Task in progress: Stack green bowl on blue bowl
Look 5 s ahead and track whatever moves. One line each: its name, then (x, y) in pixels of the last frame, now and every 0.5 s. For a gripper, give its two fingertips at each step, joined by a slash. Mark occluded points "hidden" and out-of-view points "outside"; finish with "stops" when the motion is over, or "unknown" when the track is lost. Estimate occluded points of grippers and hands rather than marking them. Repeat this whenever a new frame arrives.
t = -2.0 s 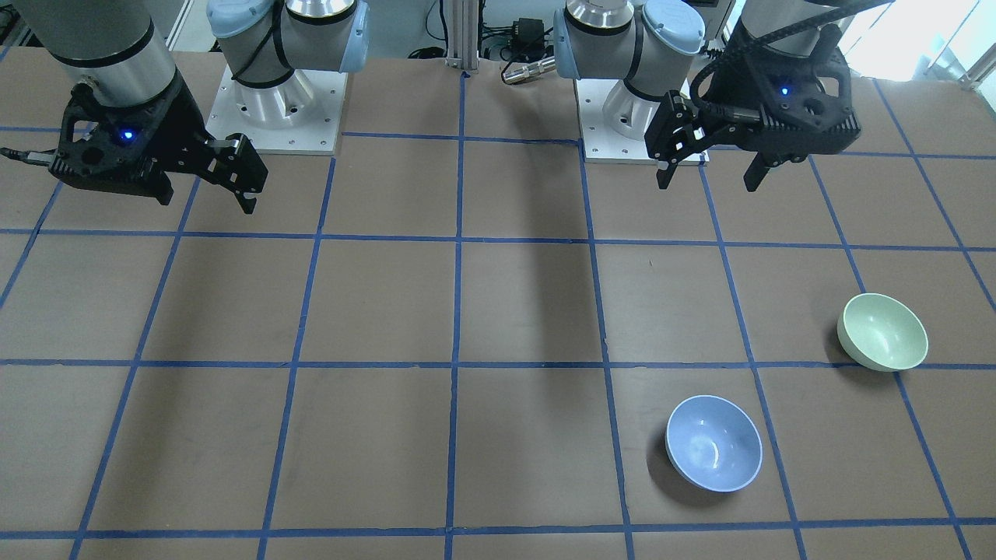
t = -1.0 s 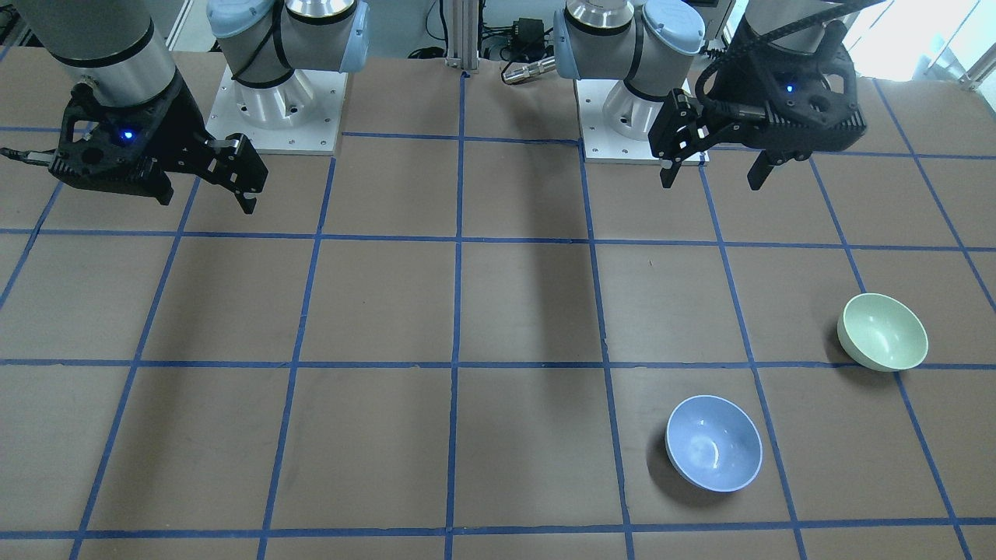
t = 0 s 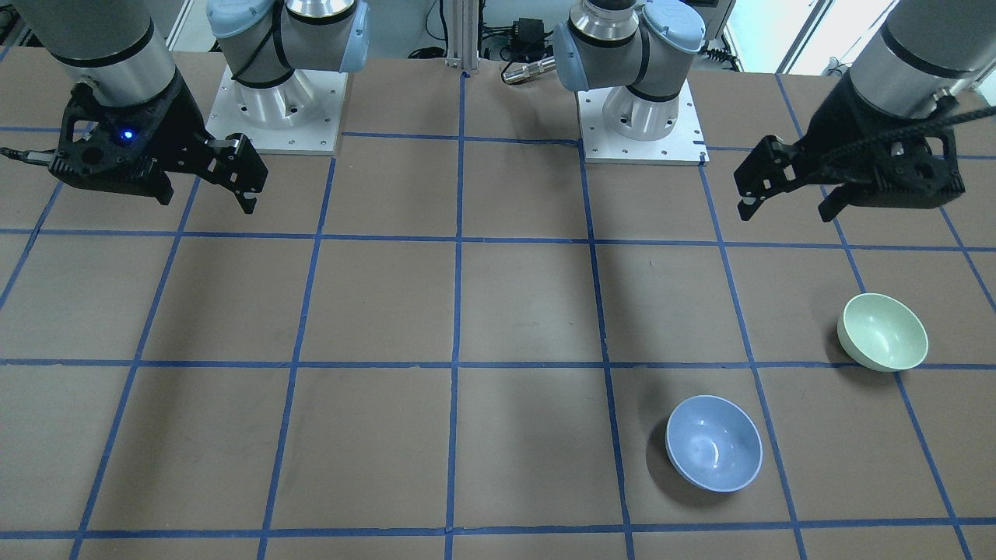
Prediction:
robot's left gripper: (817, 216)/(743, 215) (886, 244)/(821, 236) (941, 276)/(883, 267) (958, 304)/(907, 298) (945, 327)/(900, 321) (925, 342)/(882, 333) (915, 343)/(874, 334) (906, 341)/(869, 333) (888, 341)/(877, 338) (891, 341)/(883, 339) (898, 336)/(893, 335)

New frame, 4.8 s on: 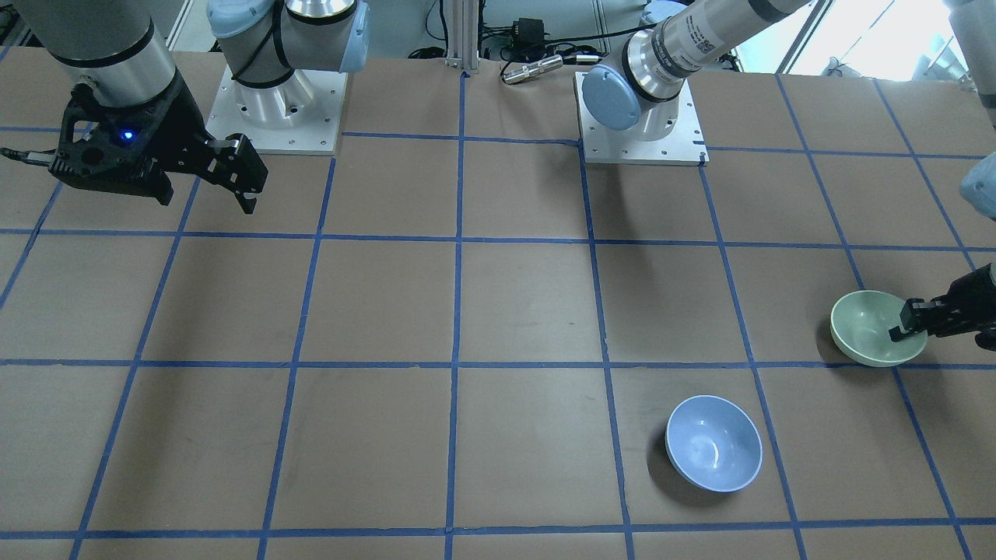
green bowl: (878, 328) (884, 318) (900, 318) (874, 346) (827, 385) (788, 414) (765, 421) (742, 428) (734, 432) (726, 436) (719, 440)
robot's left gripper: (896, 339)/(890, 337) (901, 329)/(896, 328) (922, 325)/(918, 323) (904, 358)/(899, 357) (869, 395)/(864, 395) (801, 420)/(796, 420) (769, 426)/(765, 426) (760, 429)/(756, 429) (760, 434)/(755, 434) (755, 436)/(750, 437) (760, 436)/(737, 436)

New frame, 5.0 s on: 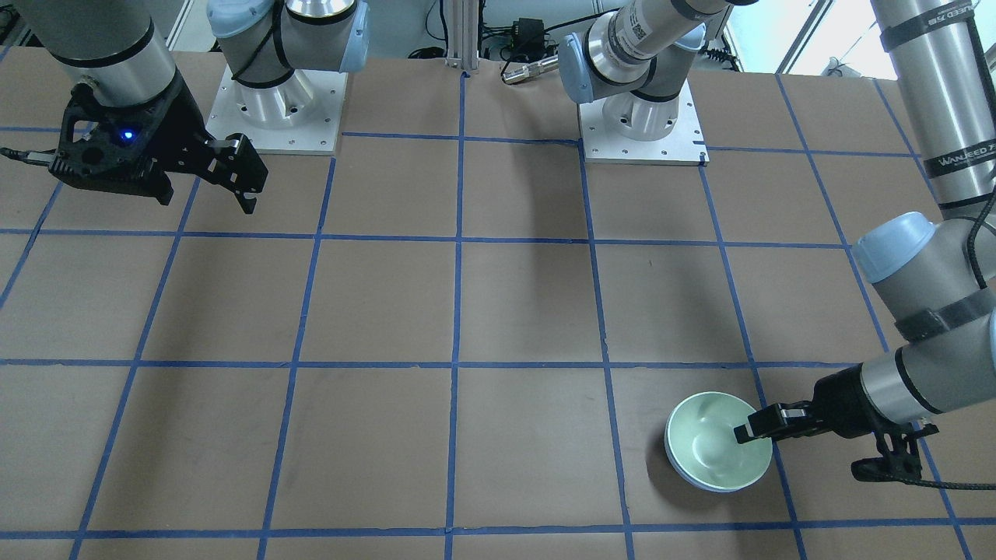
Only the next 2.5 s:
robot's left gripper: (758, 436)/(738, 436) (783, 429)/(737, 429) (788, 373)/(723, 369) (756, 280)/(679, 274) (738, 206)/(659, 201) (741, 207)/(663, 204)

